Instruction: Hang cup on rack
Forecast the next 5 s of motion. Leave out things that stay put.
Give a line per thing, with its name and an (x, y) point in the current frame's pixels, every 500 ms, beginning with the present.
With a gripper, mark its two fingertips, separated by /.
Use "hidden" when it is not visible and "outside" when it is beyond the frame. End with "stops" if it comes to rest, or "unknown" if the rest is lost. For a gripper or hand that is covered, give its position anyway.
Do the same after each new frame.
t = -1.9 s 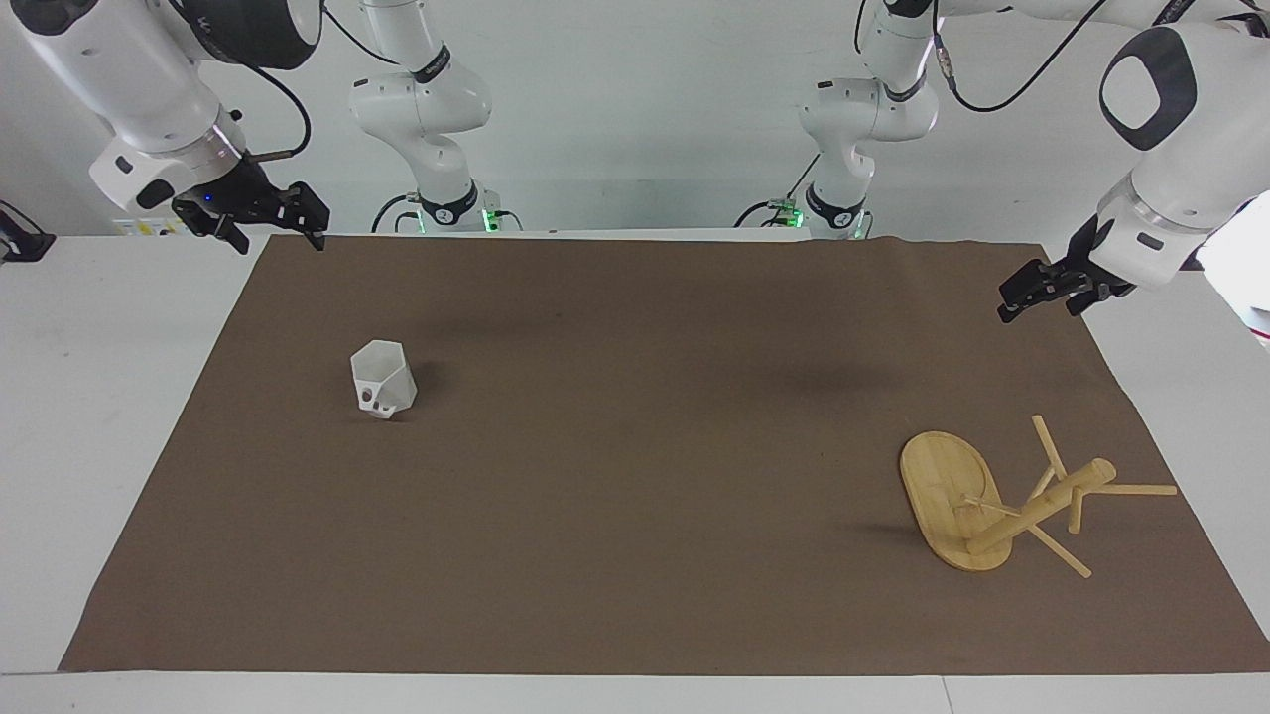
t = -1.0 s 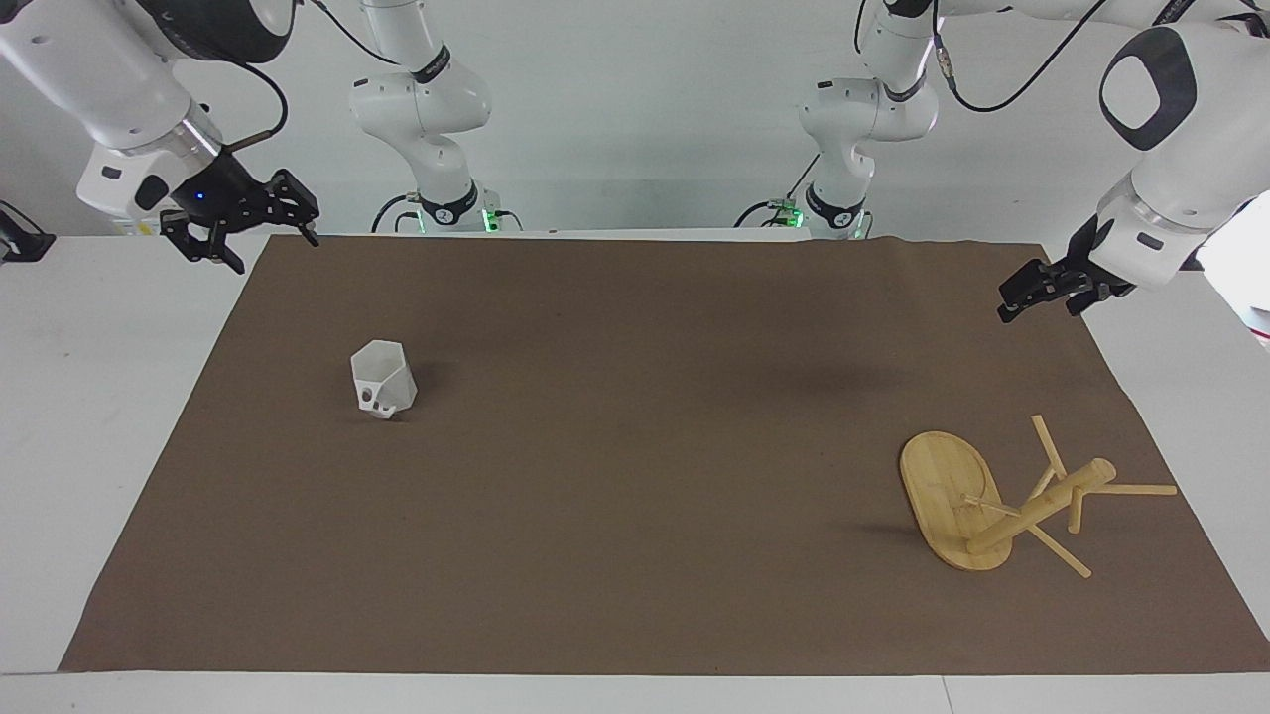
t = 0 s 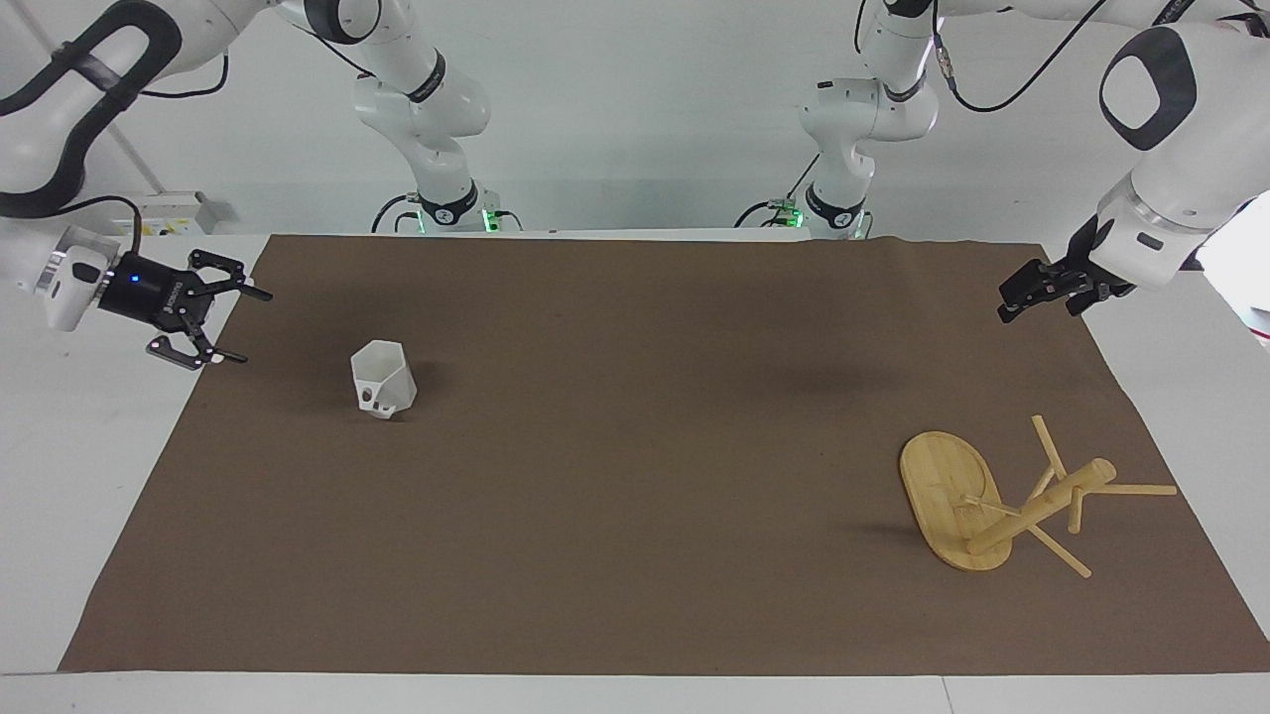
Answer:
white hexagonal cup: (383, 379) (383, 379) (383, 379) (383, 379) (385, 377) (389, 375) (408, 379) (493, 396) (624, 395) (736, 370) (754, 361)
robot's left gripper: (1010, 316)/(1073, 309) (1010, 316)/(1073, 309) (1010, 316)/(1073, 309) (1010, 316)/(1073, 309) (1010, 316)/(1073, 309) (1010, 316)/(1073, 309) (1009, 316)/(1073, 309) (1012, 310)/(1077, 303) (924, 320)/(991, 314) (790, 323)/(856, 319) (783, 329)/(848, 325)
robot's right gripper: (250, 360)/(272, 303) (313, 392)/(323, 342) (355, 392)/(361, 346) (371, 400)/(379, 355) (382, 401)/(390, 355) (399, 398)/(405, 354) (417, 397)/(421, 361) (499, 424)/(503, 383) (638, 431)/(643, 385) (751, 398)/(758, 353) (761, 392)/(768, 347)

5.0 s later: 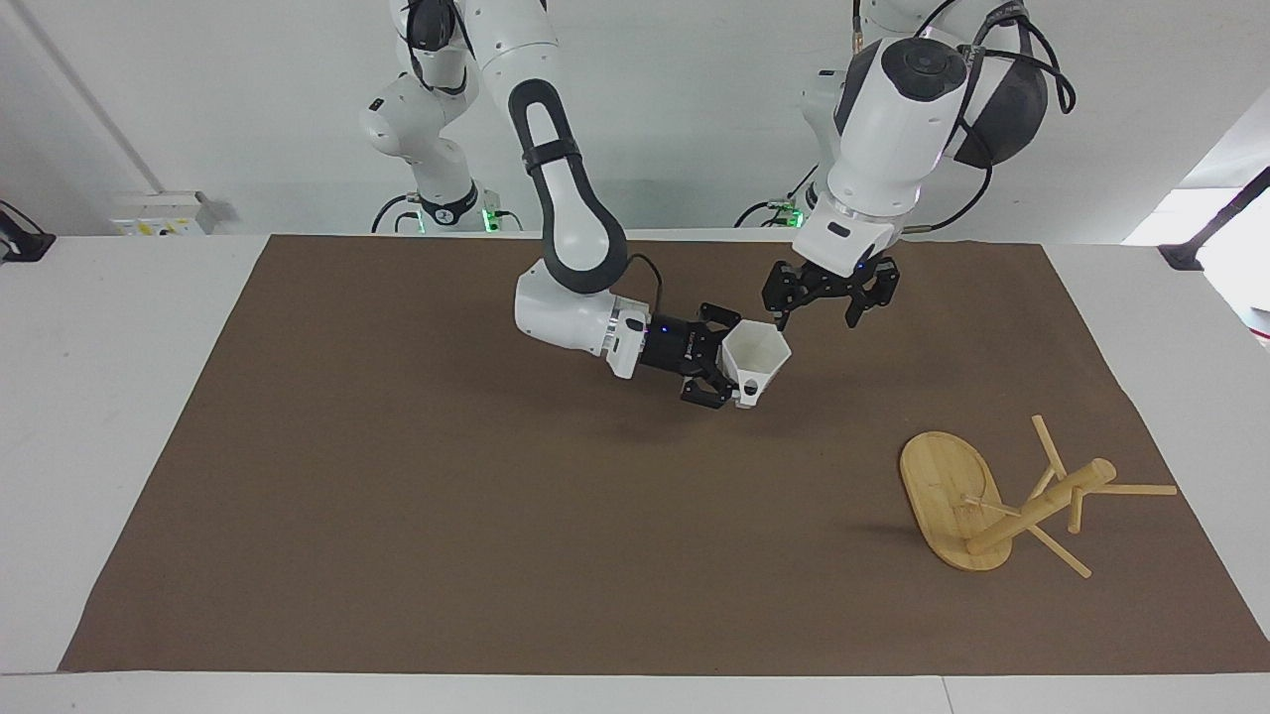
white hexagonal cup: (754, 361) (758, 359) (760, 359) (767, 369) (834, 429) (909, 473) (923, 477) (934, 480) (933, 480) (933, 488) (936, 496)
robot's left gripper: (784, 327)/(849, 323) (772, 346)/(832, 342) (782, 354)/(793, 353) (789, 363)/(792, 363) (864, 418)/(867, 417) (936, 455)/(937, 454) (949, 457)/(951, 456) (957, 458)/(958, 457) (954, 458)/(954, 456) (949, 467)/(951, 466) (955, 475)/(957, 474)
robot's right gripper: (761, 392)/(768, 347) (767, 389)/(772, 344) (767, 388)/(773, 344) (759, 396)/(767, 343) (687, 392)/(699, 336) (479, 393)/(490, 337) (364, 375)/(378, 322) (291, 349)/(314, 292) (274, 293)/(320, 242) (279, 262)/(347, 234) (269, 223)/(339, 206)

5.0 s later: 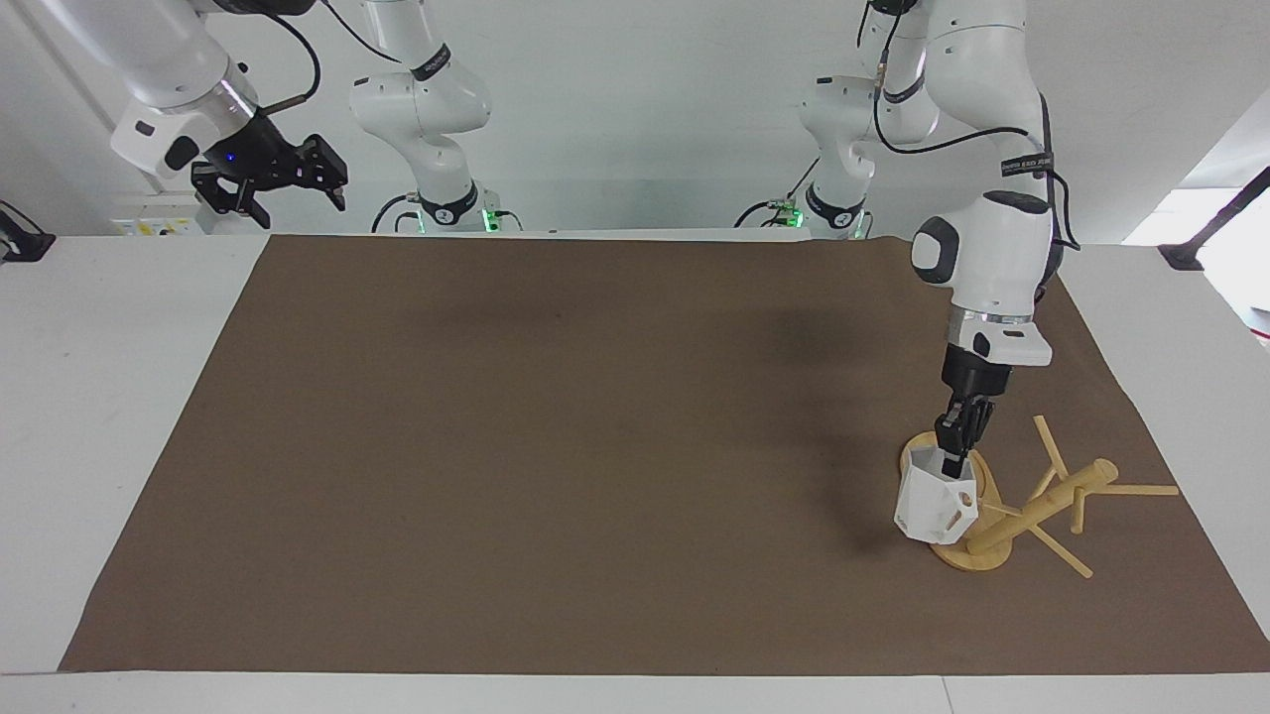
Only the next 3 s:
white hexagonal cup: (937, 496) (941, 496) (958, 496) (976, 499) (976, 530) (976, 516) (976, 516)
robot's left gripper: (955, 476)/(957, 475) (958, 476)/(959, 474) (973, 474)/(974, 473) (999, 473)/(1001, 471) (1005, 452)/(1016, 435) (1002, 343)/(1037, 319) (991, 299)/(1053, 289)
robot's right gripper: (270, 222)/(339, 206) (274, 220)/(343, 210) (276, 217)/(345, 209) (271, 217)/(339, 211) (271, 220)/(339, 214) (268, 228)/(336, 224) (264, 237)/(332, 233)

